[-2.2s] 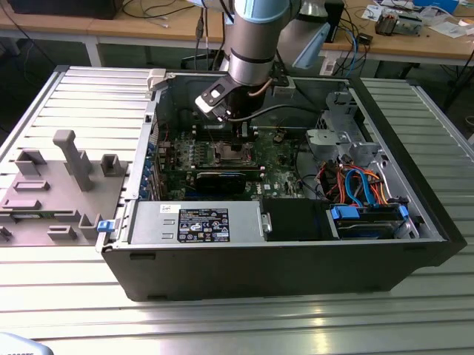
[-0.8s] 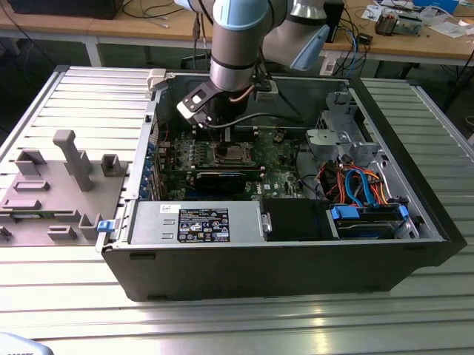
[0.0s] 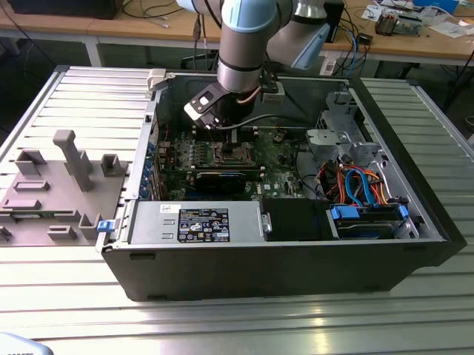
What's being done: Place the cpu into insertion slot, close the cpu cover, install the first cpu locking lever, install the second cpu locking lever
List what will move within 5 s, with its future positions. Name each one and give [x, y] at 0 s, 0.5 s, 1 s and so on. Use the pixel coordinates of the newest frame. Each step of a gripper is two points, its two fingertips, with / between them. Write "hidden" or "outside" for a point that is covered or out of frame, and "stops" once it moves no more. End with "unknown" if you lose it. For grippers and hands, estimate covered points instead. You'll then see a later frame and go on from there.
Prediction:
gripper: [228, 154]/[228, 154] [231, 151]/[231, 151] [231, 147]/[231, 147] [232, 143]/[232, 142] [232, 138]/[232, 138] stops

